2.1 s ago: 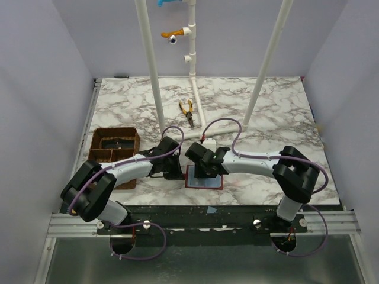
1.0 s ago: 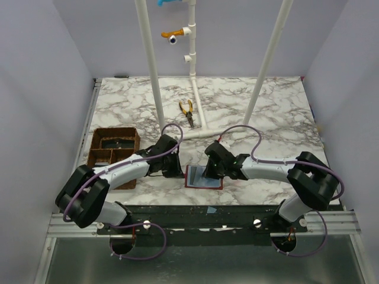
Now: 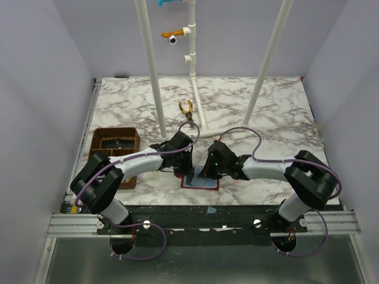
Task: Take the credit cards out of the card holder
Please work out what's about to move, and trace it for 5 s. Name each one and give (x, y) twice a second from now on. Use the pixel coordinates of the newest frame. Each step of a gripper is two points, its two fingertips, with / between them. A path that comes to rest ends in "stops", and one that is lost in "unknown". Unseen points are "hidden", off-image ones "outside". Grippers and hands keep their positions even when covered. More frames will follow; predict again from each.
robot's left gripper: (194, 175)/(194, 175) (198, 176)/(198, 176) (207, 179)/(207, 179) (207, 177)/(207, 177) (192, 173)/(192, 173) stops
robot's right gripper: (200, 175)/(200, 175) (204, 163)/(213, 166) (218, 164)/(226, 167) (215, 167)/(222, 169) (204, 170)/(211, 172) (199, 173)/(205, 175) (200, 176)/(204, 177) (202, 176)/(204, 177) (205, 176)/(207, 177) stops

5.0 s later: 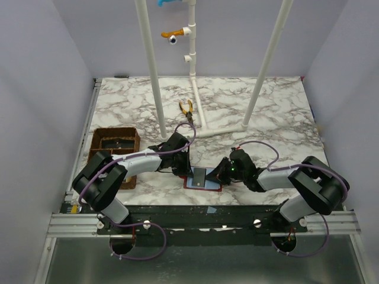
black credit card: (199, 177) (199, 177) (202, 177) (206, 177) (211, 177) (210, 175) (206, 168) (202, 165) (201, 164) (200, 164) (192, 163)
robot's left gripper: (193, 176)/(193, 176) (193, 176)/(193, 176) (193, 176)/(193, 176) (193, 176)/(193, 176) (193, 176)/(193, 176) (189, 175)/(193, 175) (188, 166)/(201, 162) (194, 167)/(205, 161) (198, 168)/(205, 162) (202, 162)/(202, 162) (194, 164)/(194, 164)
robot's right gripper: (206, 177)/(206, 178) (205, 178)/(205, 178) (209, 177)/(209, 177) (213, 177)/(213, 177) (217, 176)/(217, 176) (217, 174)/(217, 174) (212, 166)/(212, 166) (208, 163)/(208, 163) (206, 162)/(206, 162) (205, 159)/(209, 164) (206, 156)/(216, 165)

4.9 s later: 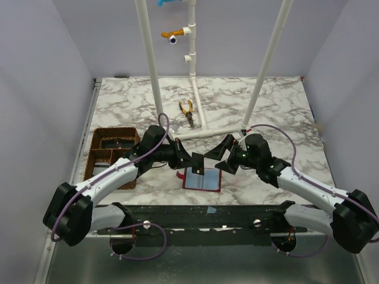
black credit card: (198, 164) (169, 158) (142, 141) (129, 142) (120, 142) (119, 143) (119, 143) hidden (118, 143) stops
robot's left gripper: (198, 164)/(198, 164) (170, 159)/(170, 159) (143, 142)/(143, 142) (122, 134)/(122, 134) (116, 133)/(117, 130) (109, 134)/(116, 118) (117, 143)/(126, 127) (137, 153)/(148, 141) (163, 169)/(177, 162) (175, 174)/(188, 172) (176, 176)/(186, 176)
robot's right gripper: (205, 155)/(215, 165) (208, 159)/(219, 168) (208, 160)/(220, 169) (208, 160)/(220, 168) (208, 160)/(220, 168) (208, 160)/(221, 168) (208, 160)/(221, 168) (210, 163)/(223, 171) (211, 164)/(224, 173) (213, 168)/(226, 177) (213, 170)/(227, 179)

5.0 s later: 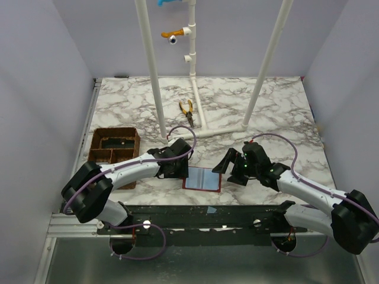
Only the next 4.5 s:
robot's left gripper: (176, 176)/(186, 176) (180, 176)/(185, 176) (185, 175)/(185, 175) (185, 175)/(185, 175) (186, 175)/(187, 175) (189, 176)/(189, 176) (191, 178)/(192, 178) (190, 179)/(191, 179) (183, 176)/(188, 175) (175, 155)/(184, 154)
robot's right gripper: (213, 170)/(227, 179) (213, 171)/(226, 179) (213, 173)/(225, 181) (210, 171)/(220, 180) (205, 166)/(214, 175) (199, 162)/(207, 170) (195, 166)/(204, 175) (196, 165)/(205, 174) (195, 163)/(205, 173) (197, 146)/(208, 154)

